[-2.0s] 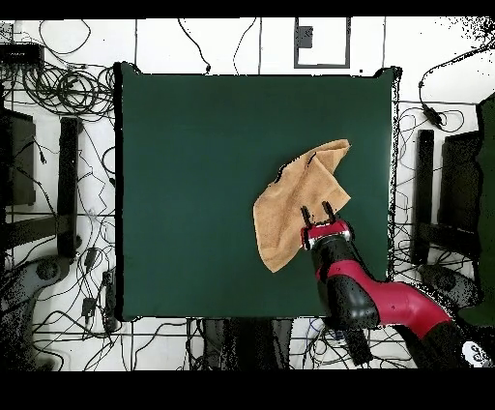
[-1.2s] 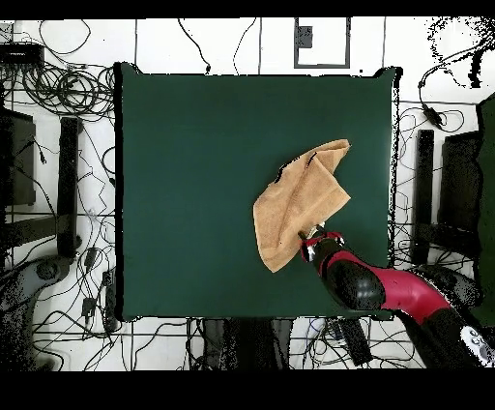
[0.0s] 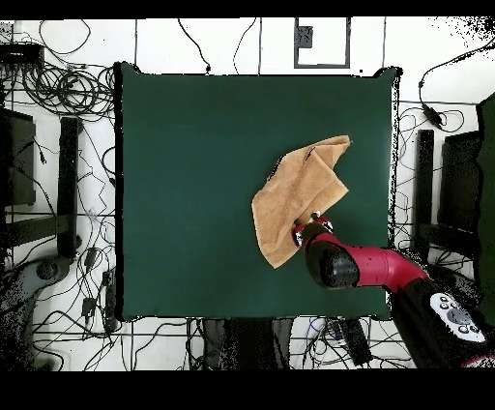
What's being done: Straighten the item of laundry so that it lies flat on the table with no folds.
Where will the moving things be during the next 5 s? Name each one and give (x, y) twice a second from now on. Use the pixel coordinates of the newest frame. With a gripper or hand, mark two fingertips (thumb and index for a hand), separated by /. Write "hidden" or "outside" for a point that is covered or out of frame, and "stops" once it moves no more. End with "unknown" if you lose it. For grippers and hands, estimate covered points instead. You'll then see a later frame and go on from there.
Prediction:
gripper: (299, 221)/(311, 217) (300, 220)/(311, 216) (300, 220)/(311, 216) (301, 219)/(311, 216) (309, 215)/(310, 215) stops

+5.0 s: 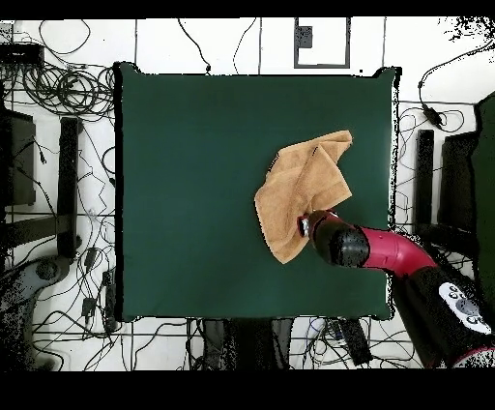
tan towel: (302, 191) (302, 191) (302, 191) (302, 191) (300, 193) (299, 197) (314, 210) (317, 221) stops
bright green plastic toy: hidden hidden hidden hidden hidden hidden (478, 70) (487, 92) (491, 94) stops
gripper: (310, 215)/(310, 215) (310, 215)/(310, 215) (311, 215)/(311, 215) (311, 216)/(311, 216) (308, 217)/(308, 217) (307, 225)/(308, 225) (329, 256)/(329, 256) (330, 265)/(330, 265) (329, 265)/(329, 265) (325, 261)/(339, 262) (323, 259)/(337, 259)

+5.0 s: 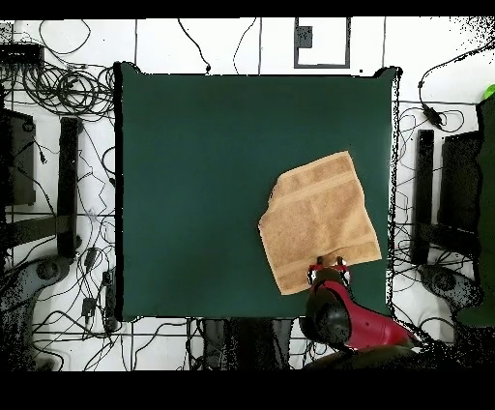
bright green plastic toy: (493, 95) (493, 95) (493, 95) (493, 95) (493, 95) (493, 95) (493, 95) (489, 87) (475, 49) (467, 26) hidden
human hand: outside outside outside outside outside outside outside (484, 74)/(473, 78) (476, 47)/(465, 48) (470, 27)/(459, 26) outside
gripper: (323, 259)/(337, 260) (321, 256)/(336, 256) (322, 256)/(336, 255) (322, 256)/(336, 255) (320, 256)/(335, 256) (311, 254)/(326, 252) (313, 254)/(327, 252) (313, 253)/(327, 251) (313, 253)/(327, 251) (318, 249)/(333, 248) (320, 242)/(335, 241)

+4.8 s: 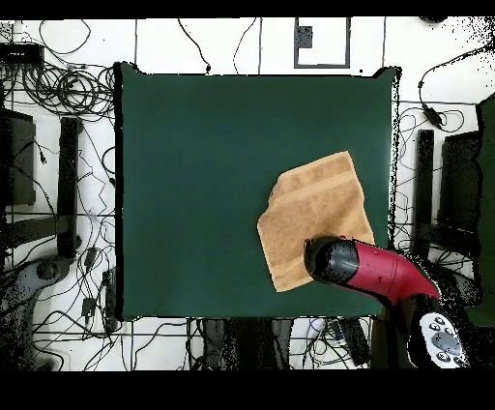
gripper: (321, 246)/(336, 245) (311, 237)/(326, 235) (279, 213)/(294, 211) (279, 205)/(293, 204) stops

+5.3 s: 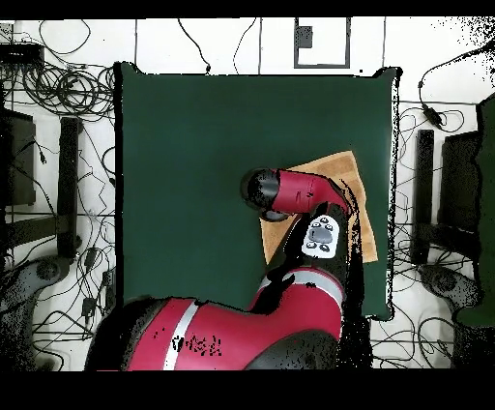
tan towel: (318, 220) (319, 220) (321, 218) (323, 216) (323, 216) (323, 215) (323, 209) (321, 189) (317, 168) (315, 164) (315, 165)
gripper: (281, 205)/(295, 203) (283, 203)/(297, 202) (287, 200)/(301, 199) (294, 190)/(307, 193) (295, 190)/(308, 192) (294, 189)/(307, 190) (294, 182)/(308, 184) (299, 144)/(313, 145) (301, 124)/(315, 126) (306, 114)/(319, 119) (308, 114)/(320, 120)

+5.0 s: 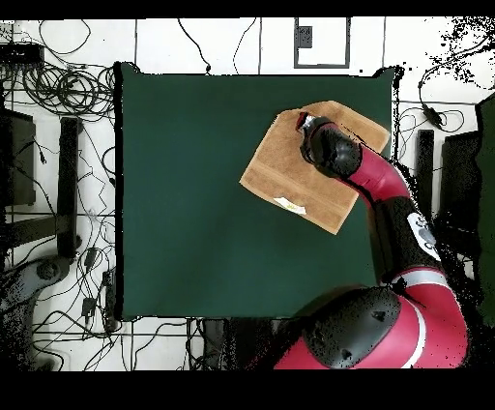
tan towel: (315, 165) (315, 165) (315, 165) (315, 165) (315, 166) (315, 166) (312, 168) (309, 170) (307, 173) stops
gripper: (308, 114)/(320, 120) (309, 113)/(320, 120) (309, 113)/(320, 120) (315, 118)/(316, 119) (316, 119)/(316, 119) (316, 119)/(316, 119) (309, 123)/(309, 123) (304, 127)/(304, 127) (298, 132)/(298, 132) (296, 135)/(296, 135) (295, 140)/(295, 140)

